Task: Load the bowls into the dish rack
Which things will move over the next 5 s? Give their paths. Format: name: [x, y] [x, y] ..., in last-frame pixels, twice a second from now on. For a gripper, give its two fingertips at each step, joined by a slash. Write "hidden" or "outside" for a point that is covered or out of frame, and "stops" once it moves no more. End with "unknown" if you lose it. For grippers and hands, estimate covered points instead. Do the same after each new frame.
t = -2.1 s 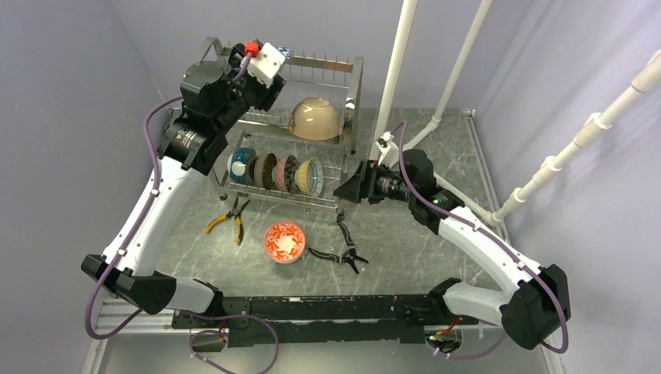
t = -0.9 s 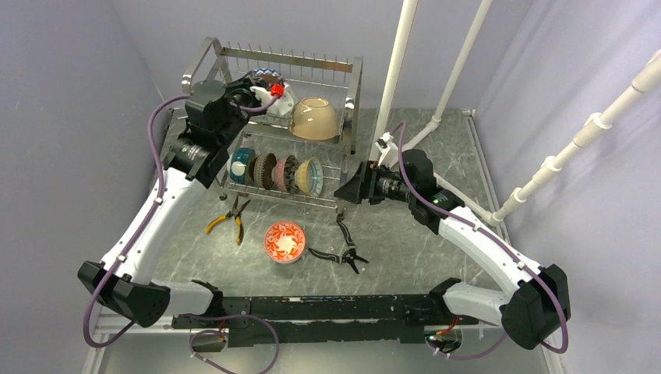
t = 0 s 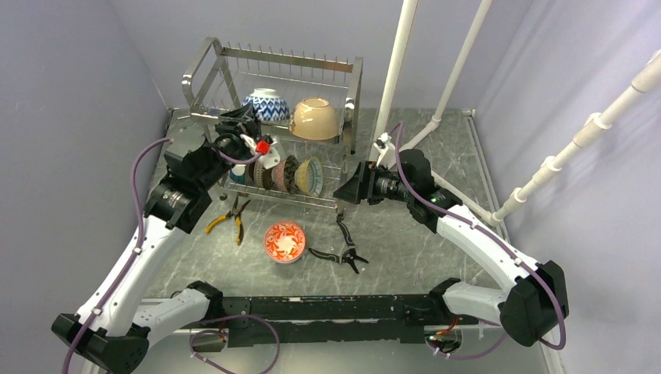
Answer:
orange and white patterned bowl: [284, 242] [284, 242] [284, 242] [284, 242] [285, 242] [287, 240] [286, 236] [290, 241] [293, 243] [295, 244] [298, 241]
robot's left gripper: [252, 104]/[259, 117] [239, 115]/[258, 148] [230, 163]/[258, 193] [243, 217]/[267, 216] [260, 242]/[279, 234] [270, 243]/[273, 242] [267, 239]/[269, 238] [271, 243]/[275, 243] [273, 235]/[281, 236] [272, 237]/[280, 238] [276, 238]/[276, 238]

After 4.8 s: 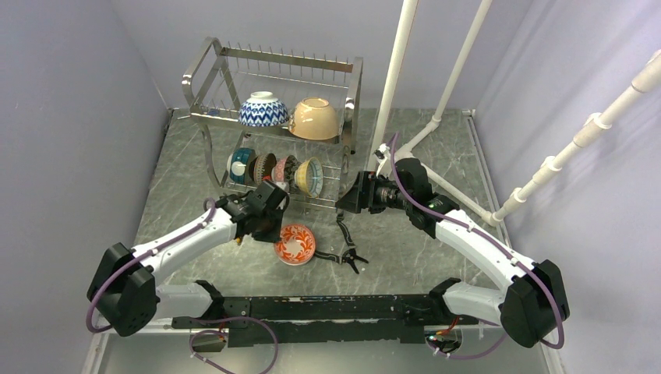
orange and white patterned bowl: [295, 244] [302, 237] [309, 230] [322, 225] [332, 221] [332, 218] [332, 216] [330, 213] stops
robot's left gripper: [276, 240]/[277, 240] [275, 229]/[275, 229] [293, 224]/[293, 224] [306, 214]/[306, 214] [298, 205]/[325, 212] [299, 219]/[322, 217] [311, 222]/[323, 214] [315, 222]/[324, 214] [317, 222]/[325, 214] [319, 216]/[328, 209] [319, 216]/[328, 209]
robot's right gripper: [337, 204]/[352, 203] [336, 204]/[353, 203] [334, 209]/[350, 208] [333, 218]/[342, 218] [340, 222]/[340, 222] [340, 220]/[341, 220] [340, 216]/[340, 216] [338, 210]/[338, 210] stops

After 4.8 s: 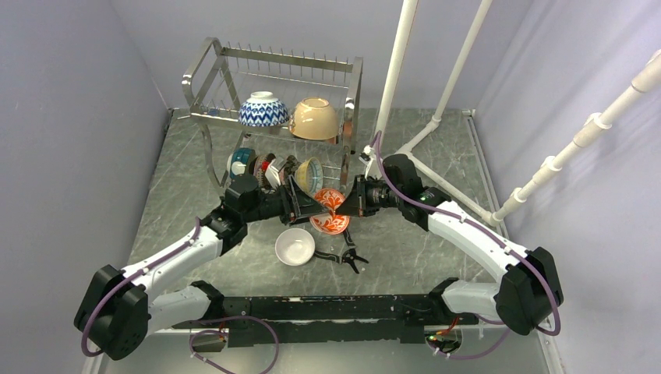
orange and white patterned bowl: [329, 211] [329, 211] [329, 211] [329, 211] [327, 211] [313, 211] [280, 198] [242, 186] [221, 187] [244, 237] [264, 282]
yellow-handled pliers: hidden hidden hidden hidden hidden [228, 220] [228, 220] [228, 220] [228, 219] [225, 212] [222, 207]
robot's left gripper: [320, 215]/[327, 209] [314, 218]/[325, 210] [316, 219]/[325, 212] [319, 215]/[326, 210] [316, 218]/[324, 212] [300, 219]/[309, 212] [267, 203]/[283, 200] [216, 192]/[239, 190] [194, 154]/[202, 153] [195, 114]/[195, 114] [201, 167]/[216, 165]
robot's right gripper: [338, 211]/[338, 211] [338, 210]/[338, 210] [338, 210]/[338, 210] [339, 209]/[339, 209] [331, 206]/[344, 205] stops

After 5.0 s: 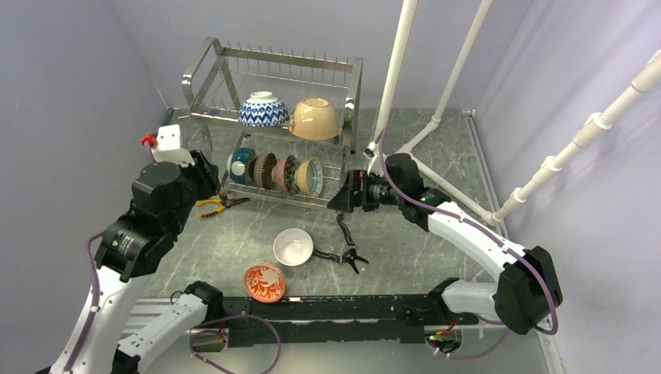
orange and white patterned bowl: [264, 282] [258, 278] [255, 269] [254, 255] [256, 249] [253, 249] [252, 246] [244, 234] [213, 197] [202, 132] [208, 77]
robot's left gripper: [202, 168]/[218, 166] [225, 211]/[250, 202] [240, 220]/[267, 209] [244, 224]/[263, 206] [232, 239]/[246, 216] [233, 271]/[242, 244] [252, 264]/[252, 264] [235, 251]/[235, 251] [198, 215]/[198, 215] [176, 141]/[176, 141] [189, 84]/[189, 84]
robot's right gripper: [328, 205]/[347, 203] [324, 232]/[343, 223] [316, 246]/[335, 234] [293, 253]/[311, 237] [262, 246]/[282, 231] [252, 245]/[269, 233] [254, 244]/[271, 233] [260, 227]/[281, 215] [273, 228]/[292, 214] [286, 219]/[303, 200] [288, 129]/[304, 109]

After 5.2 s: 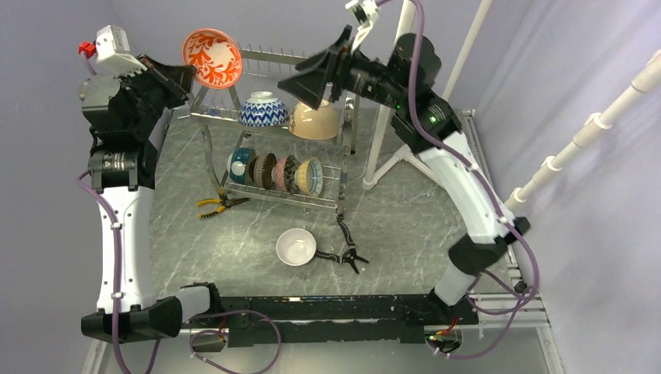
orange and white patterned bowl: [212, 59] [227, 62] [221, 65] [230, 78] [236, 85] [230, 86] [225, 88] [225, 87] [225, 87] [222, 91] [219, 95]
robot's left gripper: [193, 67]/[193, 67] [207, 65]/[207, 65] [199, 64]/[199, 64] [208, 70]/[208, 70] [214, 74]/[214, 74] [207, 75]/[207, 75] [205, 84]/[205, 84] [205, 82]/[205, 82] [206, 80]/[206, 80] [203, 91]/[204, 92] [184, 92]/[202, 106]
robot's right gripper: [279, 80]/[295, 64] [258, 81]/[271, 77] [254, 72]/[265, 65] [257, 80]/[267, 73] [278, 83]/[292, 73] [291, 97]/[306, 86] [299, 107]/[314, 96] [305, 114]/[323, 102] [309, 119]/[327, 106] stops

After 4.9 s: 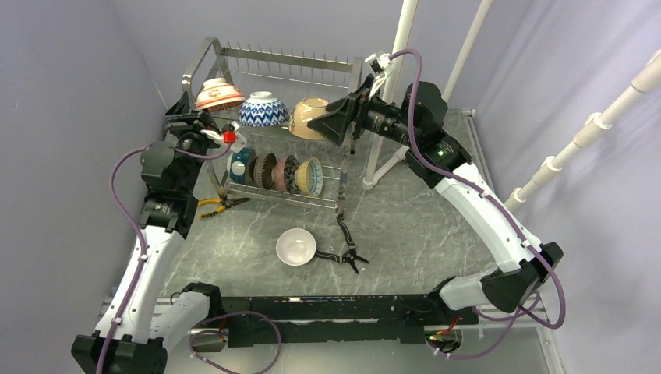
robot's left gripper: [188, 92]/[203, 105] [170, 108]/[196, 127] [173, 128]/[210, 150] [179, 83]/[209, 84] [193, 92]/[224, 82] [189, 104]/[220, 90] [206, 128]/[227, 107] [213, 117]/[227, 96] [206, 117]/[219, 97] [204, 113]/[214, 92] [204, 110]/[213, 89]
robot's right gripper: [308, 123]/[325, 108] [307, 123]/[324, 107] [307, 122]/[324, 107] [307, 123]/[325, 107] [307, 123]/[325, 106] [306, 122]/[324, 105] [297, 115]/[314, 98] [288, 104]/[303, 87] [257, 102]/[272, 86] [251, 99]/[263, 86] [248, 100]/[260, 86]

